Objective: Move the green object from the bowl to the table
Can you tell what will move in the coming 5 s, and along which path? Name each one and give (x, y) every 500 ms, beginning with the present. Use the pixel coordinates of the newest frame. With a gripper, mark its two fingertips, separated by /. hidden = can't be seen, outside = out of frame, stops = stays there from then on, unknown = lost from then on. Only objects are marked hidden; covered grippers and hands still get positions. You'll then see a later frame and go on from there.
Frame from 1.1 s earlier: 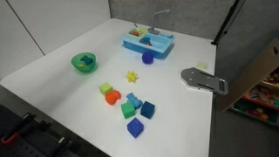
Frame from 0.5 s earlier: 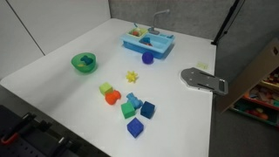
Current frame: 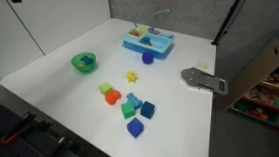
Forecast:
gripper: (16, 3)/outside (50, 16)/(35, 13) (72, 32)/(59, 29) (79, 47)/(68, 42) (80, 47)/(69, 43) (83, 54)/(71, 51) (88, 55)/(76, 53) (90, 56)/(77, 55) (91, 59)/(78, 58) (91, 61)/(79, 60) (92, 61)/(80, 61)

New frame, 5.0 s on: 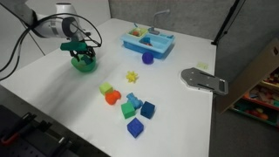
dark green toy figure: (87, 60) (85, 59) (91, 55) (97, 50) (103, 48) (109, 62) (114, 74) (116, 78) stops
gripper: (92, 61)/(80, 61) (90, 61)/(83, 62) (88, 54)/(84, 54) (93, 44)/(91, 44) (108, 50)/(106, 50) (114, 64)/(113, 64) (117, 74)/(111, 73) (118, 71)/(108, 70) (112, 64)/(101, 62) (99, 57)/(88, 55) (83, 46)/(71, 43)

